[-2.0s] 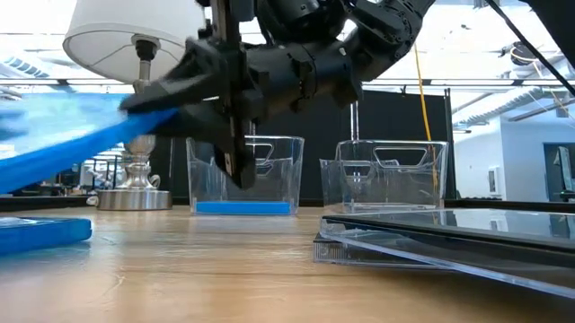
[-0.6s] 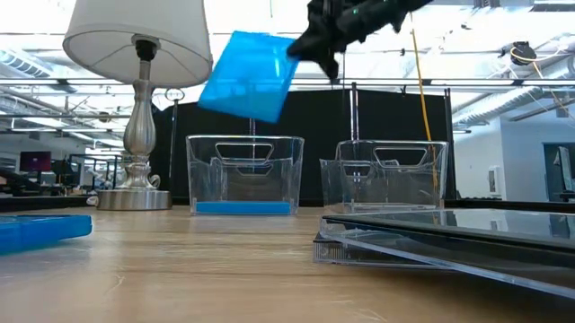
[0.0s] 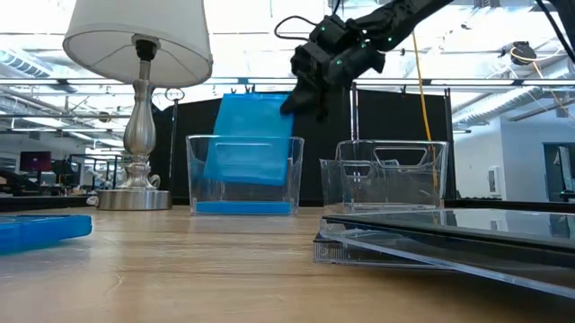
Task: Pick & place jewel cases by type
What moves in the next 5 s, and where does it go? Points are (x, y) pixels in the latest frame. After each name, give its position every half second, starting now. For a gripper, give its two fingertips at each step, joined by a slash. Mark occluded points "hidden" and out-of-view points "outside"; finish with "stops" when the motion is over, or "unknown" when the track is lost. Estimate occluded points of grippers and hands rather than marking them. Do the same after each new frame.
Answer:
blue plastic disc case: (250, 139) (249, 157) (246, 162) (242, 166) (238, 192) (237, 198) stops
left gripper: outside outside outside outside outside outside (101, 74)/(184, 47) (127, 50)/(238, 41) (210, 103)/(305, 76) (276, 172)/(338, 113) (292, 184)/(347, 118)
right gripper: (281, 109)/(289, 112) (280, 127)/(288, 130) (275, 128)/(286, 131) (269, 129)/(284, 133) (257, 106)/(267, 112) (307, 92)/(313, 93) outside outside outside outside outside

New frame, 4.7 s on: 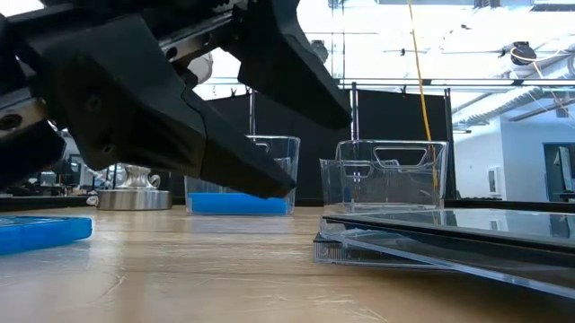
clear CD jewel case: (490, 240) (490, 240) (490, 240) (490, 240) (496, 240) (512, 242) (516, 233) (498, 190) (494, 61) (426, 8) (392, 31)
left gripper: (291, 187)/(347, 120) (292, 182)/(348, 117) (304, 198)/(357, 126) (331, 245)/(376, 155) (355, 239)/(389, 163) (381, 220)/(402, 154) (385, 218)/(404, 153) (374, 194)/(394, 128) (255, 117)/(280, 64) (180, 147)/(207, 103) (170, 149)/(197, 112)
right gripper: outside outside outside outside outside outside (566, 163)/(573, 193) (532, 110)/(546, 134) (508, 31)/(521, 53) (446, 3)/(455, 7) (400, 17)/(408, 14)

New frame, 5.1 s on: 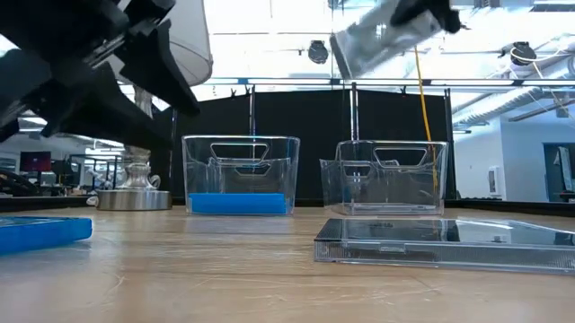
clear CD jewel case: (388, 38) (379, 102) (375, 145) (370, 163) (370, 171) (374, 187) (377, 200) stops
left gripper: (171, 146)/(197, 111) (157, 171)/(178, 136) (151, 180)/(171, 146) (151, 180)/(171, 146) (147, 185)/(168, 151) (146, 187)/(167, 153) (146, 159)/(169, 130) (63, 76)/(96, 54) (22, 21)/(48, 8) (62, 25)/(66, 16) (78, 25)/(84, 15)
right gripper: (393, 22)/(400, 18) (382, 88)/(389, 82) (376, 131)/(382, 125) (370, 148)/(378, 142) (372, 156)/(392, 158) (371, 140)/(398, 144) (392, 106)/(409, 111) (375, 68)/(388, 69) (297, 30)/(307, 33) (202, 15)/(209, 27) (192, 35)/(200, 49)

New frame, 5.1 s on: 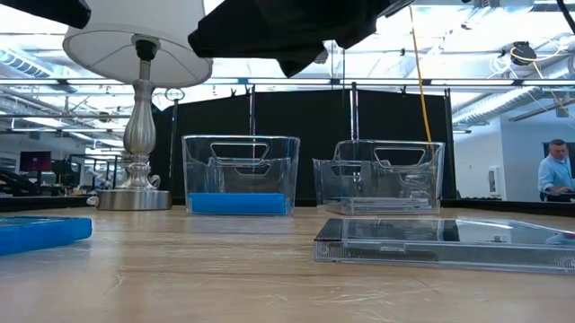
blue plastic disc case: (27, 233) (27, 233) (27, 233) (27, 233) (27, 233) (34, 233) (42, 233) (50, 233) (54, 232) stops
left gripper: (81, 25)/(87, 15) (59, 34)/(84, 4) (58, 50)/(72, 32) outside outside outside outside outside outside outside outside
right gripper: (190, 39)/(199, 53) (199, 11)/(207, 15) (218, 38)/(222, 44) (220, 62)/(224, 71) (206, 56)/(211, 66) (196, 102)/(202, 111) (187, 161)/(193, 170) (186, 200)/(191, 207) (174, 191)/(180, 200) (151, 174)/(161, 187) (153, 179)/(170, 198)

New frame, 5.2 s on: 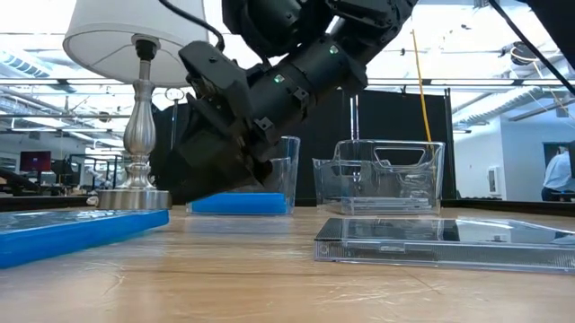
blue plastic disc case: (56, 232) (57, 232) (62, 218) (62, 206) (66, 146) (132, 95) (229, 59) (254, 87) (251, 124) (250, 137) (239, 155)
right gripper: (153, 178)/(172, 202) (151, 196)/(172, 224) (138, 183)/(154, 216) (132, 176)/(153, 202) (139, 83)/(162, 106) (191, 29)/(209, 46) (263, 15)/(273, 23) (280, 50)/(289, 54) (274, 86)/(285, 89) (273, 100)/(282, 103) (266, 121)/(276, 124)

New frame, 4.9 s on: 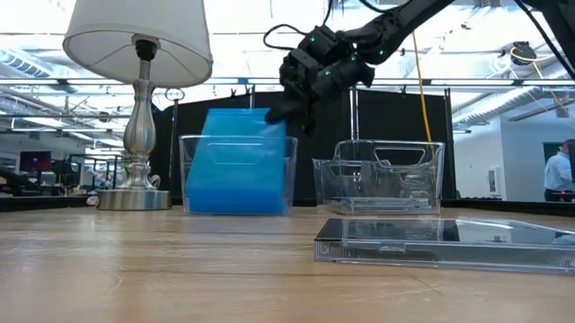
blue plastic disc case: (238, 153) (240, 161) (234, 189) (234, 189) (234, 189) (234, 189) (234, 189) (234, 189) hidden hidden hidden
left gripper: outside outside outside outside (0, 170)/(59, 151) (106, 162)/(151, 143) (213, 154)/(243, 135) (319, 145)/(334, 127) (326, 188)/(343, 148) (333, 231)/(351, 170) (337, 257)/(356, 182)
right gripper: (266, 118)/(276, 121) (268, 130)/(278, 133) (257, 113)/(270, 115) outside outside outside outside (449, 74)/(467, 72) (459, 116)/(472, 116) (468, 158)/(478, 159) (473, 183)/(481, 186)

